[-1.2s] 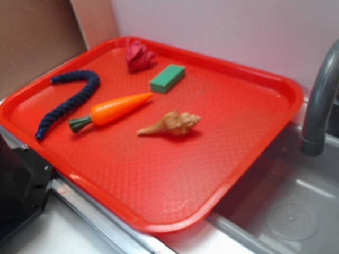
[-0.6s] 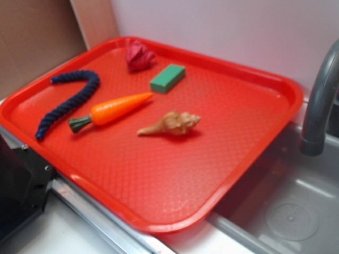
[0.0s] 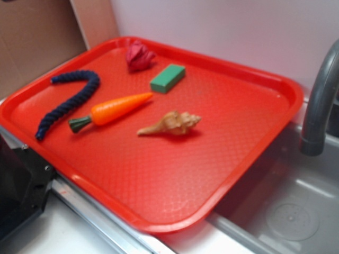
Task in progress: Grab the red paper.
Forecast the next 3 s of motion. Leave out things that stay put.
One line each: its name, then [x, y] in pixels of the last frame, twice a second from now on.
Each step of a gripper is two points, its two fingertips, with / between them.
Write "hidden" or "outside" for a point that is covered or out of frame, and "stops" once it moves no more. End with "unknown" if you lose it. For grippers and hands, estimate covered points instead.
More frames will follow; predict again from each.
crumpled red paper: [139, 57] [139, 57] [139, 57] [136, 55] [135, 55] [110, 39] [85, 23]
robot's right gripper: [36, 2]/outside [81, 27]/[118, 15] [112, 54]/[146, 45] [121, 68]/[153, 62] [127, 68]/[151, 64] [121, 62]/[144, 61] [93, 35]/[118, 34]

